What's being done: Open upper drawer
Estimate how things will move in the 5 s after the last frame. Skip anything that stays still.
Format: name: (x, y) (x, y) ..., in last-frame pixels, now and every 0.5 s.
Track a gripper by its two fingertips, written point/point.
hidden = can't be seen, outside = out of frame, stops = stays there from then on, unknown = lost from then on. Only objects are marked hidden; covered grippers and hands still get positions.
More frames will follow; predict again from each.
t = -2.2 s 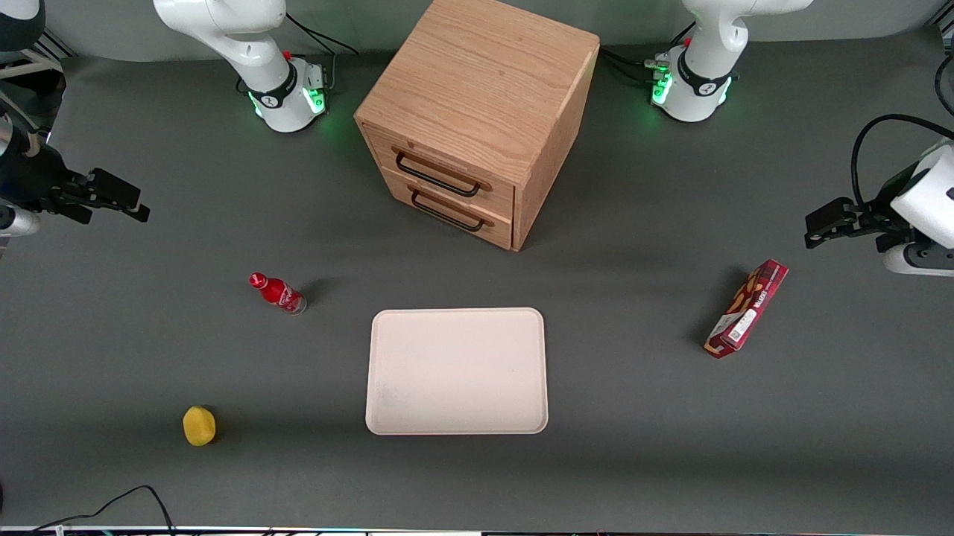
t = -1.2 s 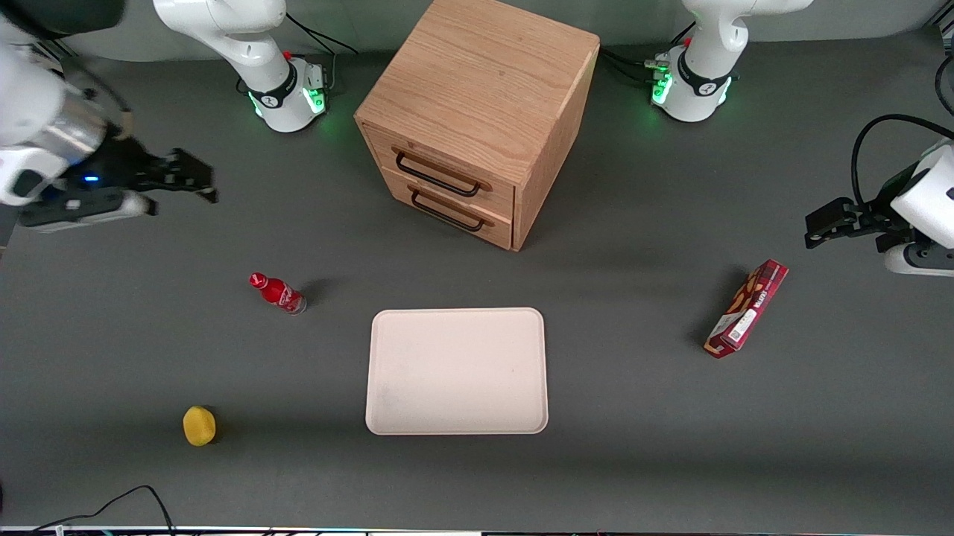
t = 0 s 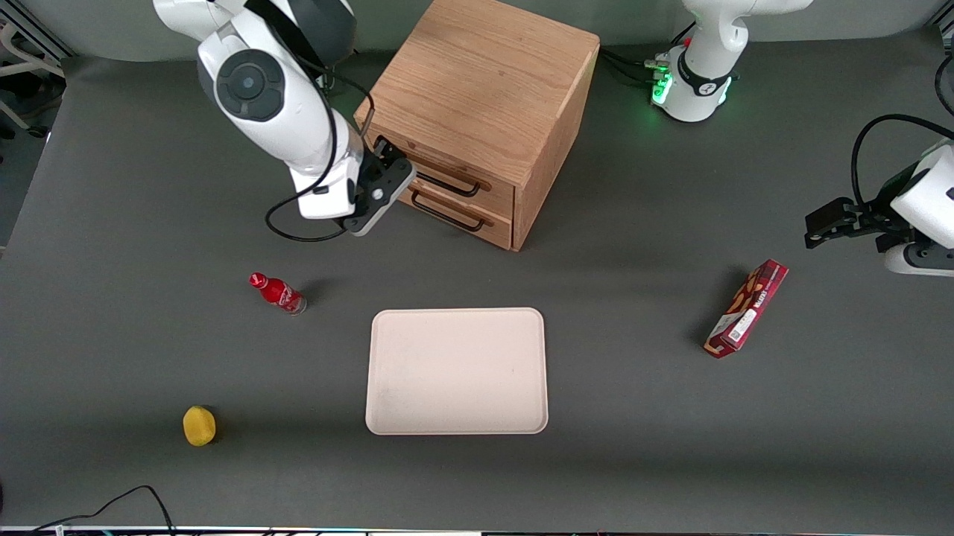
wooden upper drawer with black handle: (465, 119) (465, 119) (465, 119) (465, 119) (465, 119) (465, 119) (465, 119) (465, 119) (459, 130) (452, 142) (445, 155)
gripper: (365, 216)/(398, 177) (398, 213)/(425, 173) (407, 212)/(433, 173) (415, 212)/(441, 173) (417, 214)/(442, 176) (419, 218)/(444, 180) (421, 220)/(445, 182) (421, 223)/(444, 185) (415, 239)/(438, 200) (409, 251)/(432, 211) (396, 268)/(419, 228)

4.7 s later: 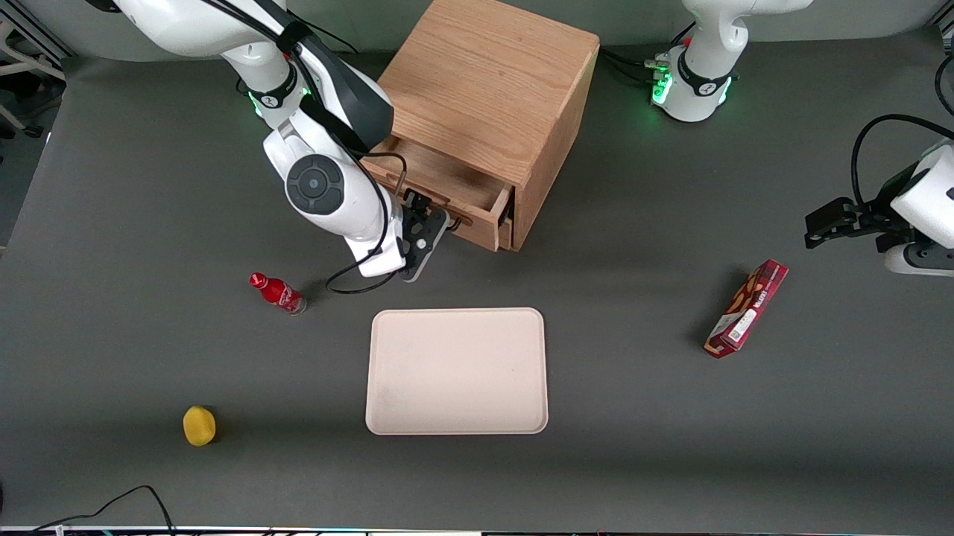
wooden upper drawer with black handle: (449, 147) (441, 161) (432, 176) (423, 191) (416, 203) (411, 214) stops
gripper: (403, 259)/(426, 219) (391, 274)/(414, 234) (382, 293)/(405, 252) (369, 308)/(392, 267) (358, 320)/(380, 278) (344, 333)/(367, 291) (342, 338)/(365, 297) (339, 336)/(361, 293) (332, 323)/(356, 278) (301, 289)/(332, 241) (188, 230)/(241, 192)

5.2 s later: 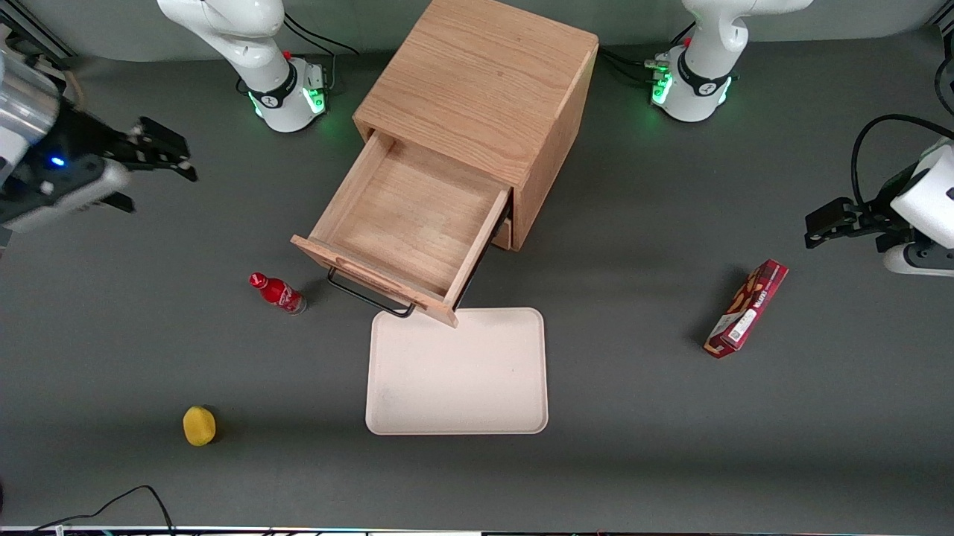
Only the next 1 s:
gripper: (136, 206)/(194, 177) (85, 156)/(148, 142) (88, 156)/(147, 141)

